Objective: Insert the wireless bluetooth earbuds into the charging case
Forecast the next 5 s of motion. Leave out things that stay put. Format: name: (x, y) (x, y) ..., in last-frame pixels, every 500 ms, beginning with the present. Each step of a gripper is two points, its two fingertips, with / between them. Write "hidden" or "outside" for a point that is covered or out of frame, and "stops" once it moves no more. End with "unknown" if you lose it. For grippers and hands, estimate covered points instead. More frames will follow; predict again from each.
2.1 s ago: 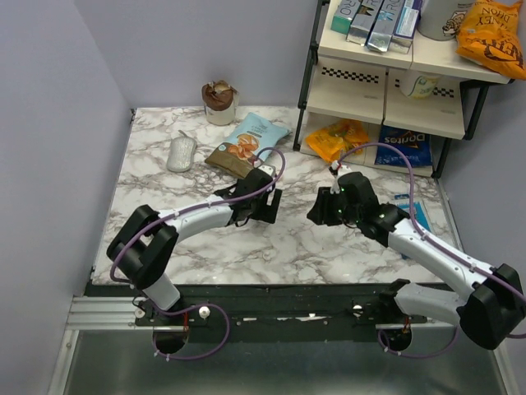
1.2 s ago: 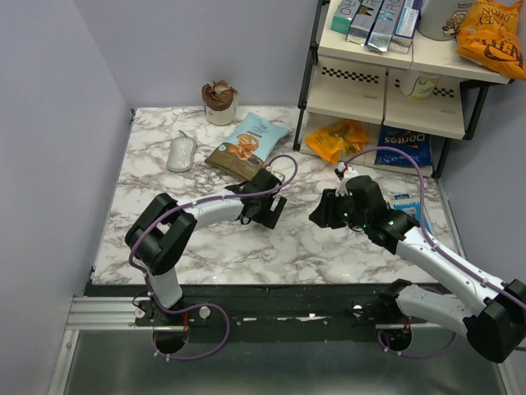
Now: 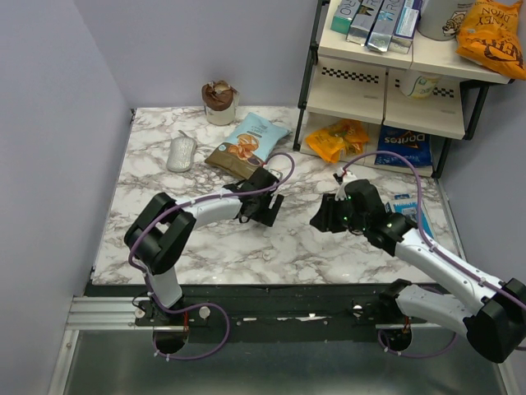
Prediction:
robot's left gripper: (251, 212)/(271, 220) (252, 213)/(271, 220) (249, 216)/(267, 223) (254, 202)/(271, 212) (268, 206)/(283, 224) (274, 211)/(288, 231) (271, 209)/(286, 229) (271, 210)/(286, 230) (269, 211)/(285, 230) stops
robot's right gripper: (311, 221)/(320, 220) (312, 223)/(321, 222) (311, 223)/(320, 221) (300, 207)/(310, 203) (280, 208)/(296, 196) (276, 216)/(294, 201) (276, 218)/(293, 203) (272, 223)/(289, 209) (274, 220)/(292, 207) (284, 209)/(304, 198) (276, 215)/(287, 205)

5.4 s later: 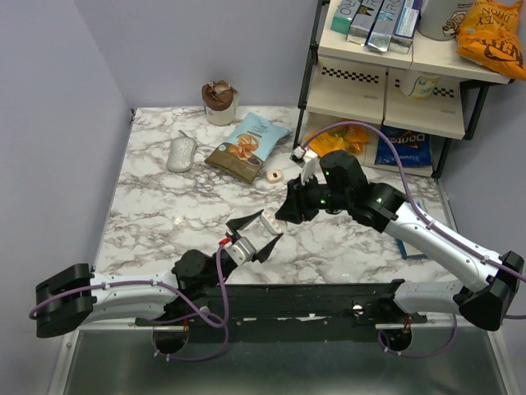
white charging case: (272, 221) (277, 215) (282, 209) (286, 205) (288, 206) (284, 211) (284, 211) (278, 215) (254, 214) (249, 211) (247, 211)
robot's left gripper: (267, 212)/(283, 232) (267, 212)/(283, 231) (263, 201)/(286, 223) (263, 188)/(277, 214) (288, 209)/(289, 233) (291, 212)/(292, 229) (292, 216)/(292, 222) (285, 217)/(286, 224) (260, 214)/(264, 219) (256, 211)/(260, 216) (254, 212)/(259, 216)
robot's right gripper: (276, 215)/(282, 211) (279, 214)/(279, 214) (286, 198)/(286, 198) (300, 194)/(300, 194) (294, 197)/(294, 197) (288, 202)/(288, 202) (287, 203)/(287, 203) (290, 199)/(307, 177) (298, 231)/(307, 228) (290, 229)/(302, 227) (292, 221)/(304, 218)

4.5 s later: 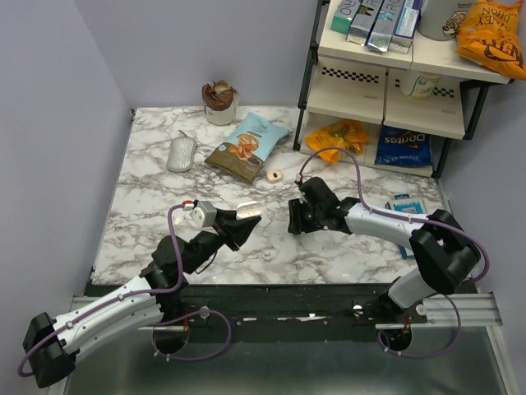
robot's right gripper: (290, 229)/(302, 226) (292, 221)/(304, 218) (295, 225)/(307, 222) (294, 227)/(305, 223) (294, 223)/(306, 220) (291, 226)/(303, 222) (291, 228)/(303, 224) (291, 229)/(304, 225) (289, 234)/(299, 230) (292, 232)/(293, 231) (295, 217)/(297, 217)

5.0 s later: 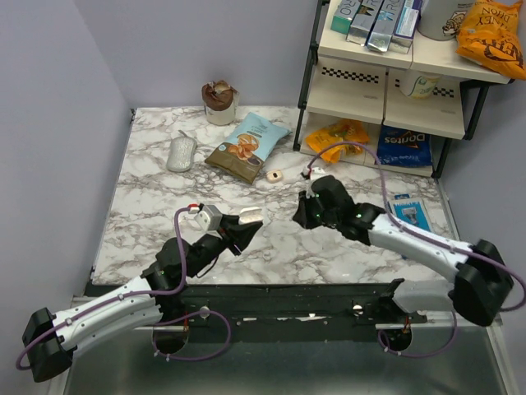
white charging case: (251, 216) (264, 209) (279, 196) (279, 195) (279, 195) (279, 195) (279, 195) (265, 196) (241, 199) (221, 200) (217, 202)
white earbud: hidden (295, 198) (284, 206) (281, 202) (277, 200) (275, 199) hidden hidden hidden hidden hidden
robot's left gripper: (257, 217)/(262, 221) (271, 208)/(275, 214) (285, 194)/(290, 201) (286, 192)/(290, 199) (286, 193)/(291, 200) (286, 193)/(291, 200) (286, 193)/(291, 199) (286, 191)/(291, 198) (266, 193)/(271, 199) (227, 197)/(234, 202) (224, 199)/(230, 203)
robot's right gripper: (295, 217)/(297, 216) (299, 196)/(300, 195) (289, 203)/(290, 202) (286, 200)/(287, 199) (281, 198)/(282, 197) (279, 196)/(280, 195) (278, 196)/(280, 195) (276, 199)/(284, 193) (301, 199)/(311, 192) (272, 260)/(278, 255) (255, 261)/(262, 256)

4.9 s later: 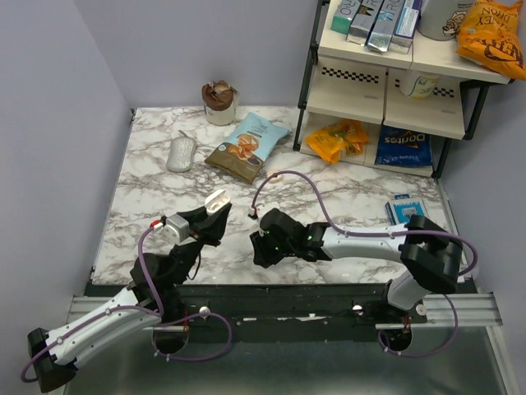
white charging case: (217, 202) (219, 202) (220, 202) (221, 202) (221, 202) (221, 202) (230, 202) (263, 203) (281, 211) (284, 220) (284, 224)
white earbud: hidden hidden hidden hidden hidden hidden hidden (310, 228) (303, 230) (293, 230) (290, 229)
robot's left gripper: (224, 199)/(230, 203) (226, 199)/(232, 203) (227, 200)/(233, 203) (228, 200)/(234, 203) (228, 200)/(234, 203) (228, 200)/(234, 203) (233, 201)/(239, 205) (271, 203)/(273, 210) (293, 220)/(292, 227) (293, 226)/(291, 234) (293, 230)/(290, 237)
robot's right gripper: (255, 261)/(261, 256) (258, 256)/(265, 252) (259, 257)/(266, 252) (260, 257)/(267, 253) (264, 256)/(271, 252) (272, 252)/(272, 252) (287, 238)/(287, 238) (313, 225)/(313, 225) (307, 229)/(307, 229) (297, 230)/(297, 230) (294, 229)/(294, 229)

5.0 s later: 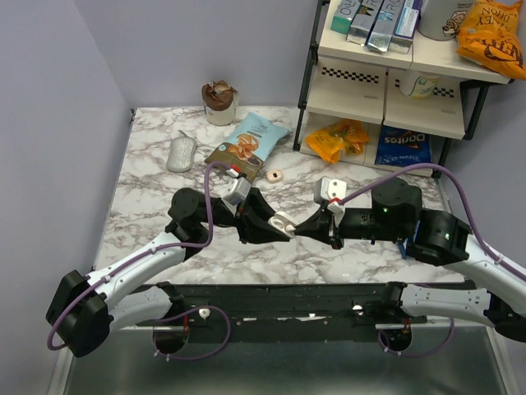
white charging case: (284, 224) (283, 224) (282, 222) (282, 219) (281, 219) (281, 220) hidden hidden hidden (272, 202) (272, 202)
robot's left gripper: (293, 230)/(290, 237) (292, 230)/(290, 238) (292, 228)/(291, 236) (291, 224)/(290, 232) (291, 222)/(290, 230) (291, 221)/(290, 229) (290, 209)/(292, 215) (283, 214)/(288, 214) (281, 199)/(286, 199) (259, 200)/(271, 199) (215, 194)/(238, 185)
robot's right gripper: (294, 229)/(294, 229) (292, 230)/(292, 230) (297, 228)/(301, 211) (290, 200)/(300, 189) (288, 206)/(296, 195) (287, 211)/(295, 201) (308, 193)/(321, 185) (315, 212)/(328, 207) (316, 213)/(329, 209) (315, 213)/(329, 209) (315, 220)/(328, 216)

